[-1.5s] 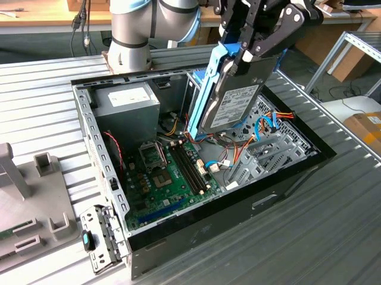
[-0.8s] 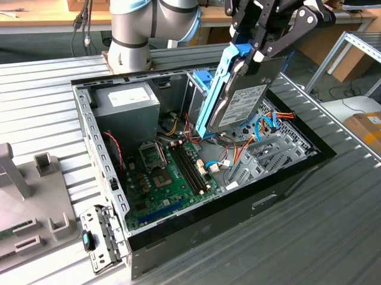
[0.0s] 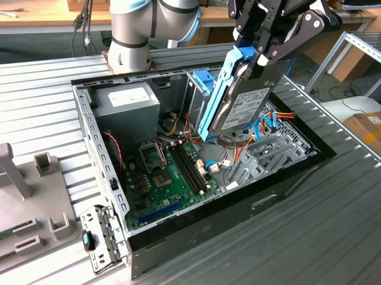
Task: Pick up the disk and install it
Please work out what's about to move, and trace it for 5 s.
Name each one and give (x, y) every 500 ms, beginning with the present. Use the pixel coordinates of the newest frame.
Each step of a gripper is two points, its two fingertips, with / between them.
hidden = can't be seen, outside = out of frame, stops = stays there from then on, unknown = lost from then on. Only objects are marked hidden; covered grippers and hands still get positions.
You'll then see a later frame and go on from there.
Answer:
hard disk in blue caddy: (246, 93) (251, 95) (256, 98) (262, 97) (269, 96) (275, 95) (282, 94) (289, 94) (295, 94) (299, 97) (299, 100)
gripper: (239, 62)/(251, 76) (242, 62)/(254, 75) (250, 66)/(263, 80) (259, 65)/(272, 79) (270, 67)/(283, 81) (278, 66)/(291, 79) (286, 65)/(300, 78) (290, 64)/(304, 77) (299, 63)/(313, 75) (307, 65)/(321, 78) (307, 71)/(321, 84)

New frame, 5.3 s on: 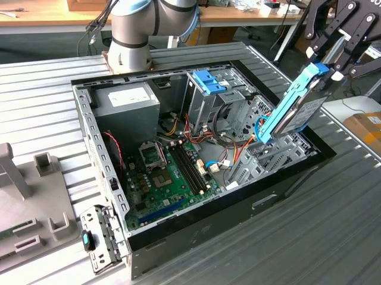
hard disk in blue caddy: (299, 102) (297, 106) (295, 109) (293, 110) (292, 111) (290, 113) (288, 115) (287, 117) (285, 118) (282, 124) (278, 130)
gripper: (307, 74)/(320, 86) (305, 79)/(317, 91) (304, 83)/(317, 95) (303, 85)/(316, 97) (302, 86)/(314, 98) (299, 85)/(311, 97) (296, 89)/(308, 101) (295, 91)/(307, 102) (294, 92)/(305, 104) (293, 94)/(304, 106) (287, 107)/(298, 119)

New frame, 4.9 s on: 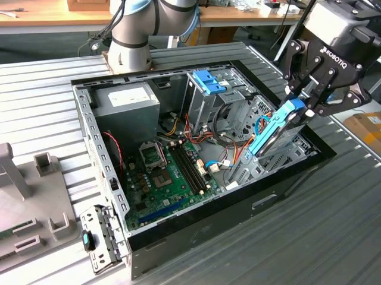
hard disk in blue caddy: (278, 129) (276, 132) (274, 134) (268, 144) (262, 154) (260, 159) stops
gripper: (287, 107)/(298, 118) (286, 109)/(297, 121) (284, 113)/(294, 125) (281, 117)/(291, 129) (279, 116)/(292, 130) (279, 116)/(292, 130) (279, 116)/(292, 130) (279, 116)/(292, 130) (281, 115)/(294, 130) (281, 115)/(294, 129) (276, 115)/(288, 128)

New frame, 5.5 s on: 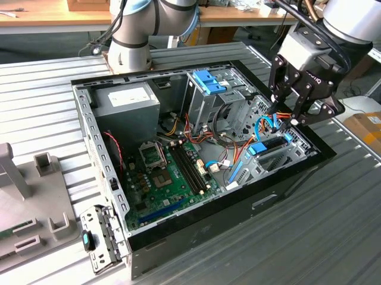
gripper: (274, 113)/(286, 127) (273, 115)/(285, 128) (273, 115)/(285, 128) (273, 115)/(285, 128) (272, 114)/(284, 128) (272, 113)/(284, 126) (271, 112)/(283, 125) (271, 111)/(283, 123) (271, 110)/(284, 122) (274, 109)/(287, 121) (276, 107)/(290, 119)

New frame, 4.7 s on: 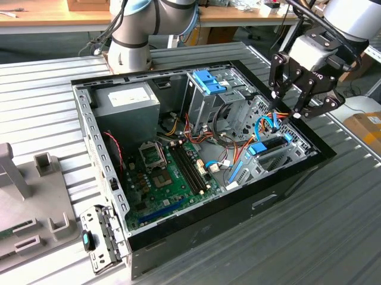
gripper: (275, 108)/(288, 120) (277, 107)/(291, 119) (280, 106)/(294, 117) (282, 105)/(297, 116) (287, 104)/(302, 114) (288, 104)/(303, 114) (290, 103)/(305, 112) (290, 104)/(305, 112) (289, 105)/(304, 112) (291, 107)/(306, 113) (291, 109)/(306, 115)

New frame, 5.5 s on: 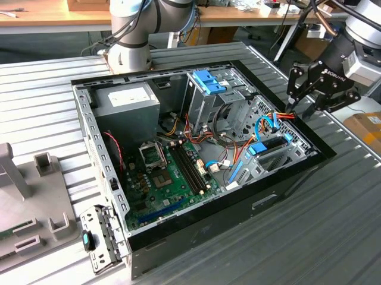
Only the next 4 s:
gripper: (290, 110)/(306, 117) (291, 112)/(307, 118) (292, 114)/(306, 120) (292, 115)/(307, 121) (292, 115)/(306, 121) (294, 115)/(305, 120) stops

